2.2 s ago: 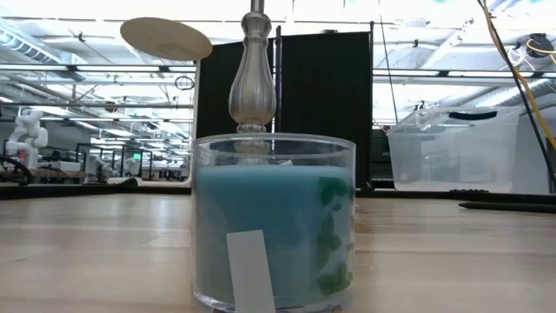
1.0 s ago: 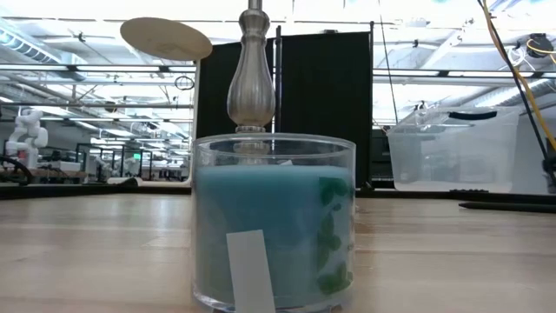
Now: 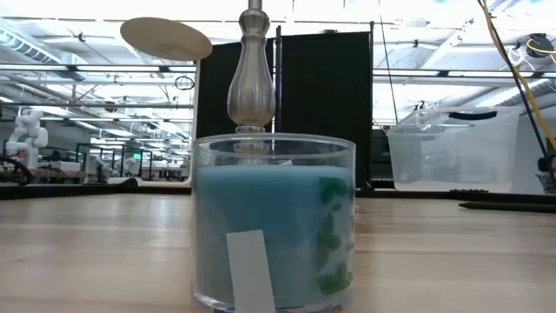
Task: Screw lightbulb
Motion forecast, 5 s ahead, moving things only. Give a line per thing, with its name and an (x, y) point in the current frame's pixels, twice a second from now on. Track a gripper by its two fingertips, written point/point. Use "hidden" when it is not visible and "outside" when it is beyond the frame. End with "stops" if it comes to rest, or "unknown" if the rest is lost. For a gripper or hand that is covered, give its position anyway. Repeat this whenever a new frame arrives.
white lightbulb: hidden hidden hidden hidden hidden hidden hidden hidden (326, 90) (328, 135) (336, 170)
right gripper: outside outside outside outside outside outside outside outside (334, 110)/(321, 99) (343, 156)/(326, 146) (352, 189)/(333, 180)

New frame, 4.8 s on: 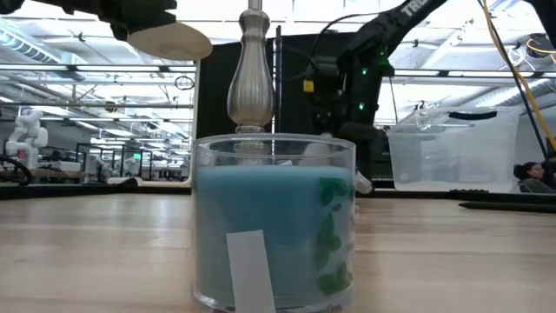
white lightbulb: (334, 163) (339, 181) stops
left gripper: (176, 4)/(175, 18) (175, 7)/(175, 21) (175, 8)/(175, 22) (174, 9)/(174, 21) (167, 20)/(166, 25) (161, 53)/(160, 56) (154, 77)/(153, 79) (151, 85)/(150, 88) stops
right gripper: (351, 183)/(332, 173) (353, 199)/(334, 190) (353, 200)/(334, 190) (349, 157)/(331, 150) (359, 68)/(354, 68) (402, 77)/(401, 79) (412, 79)/(413, 81) (412, 81)/(413, 83) stops

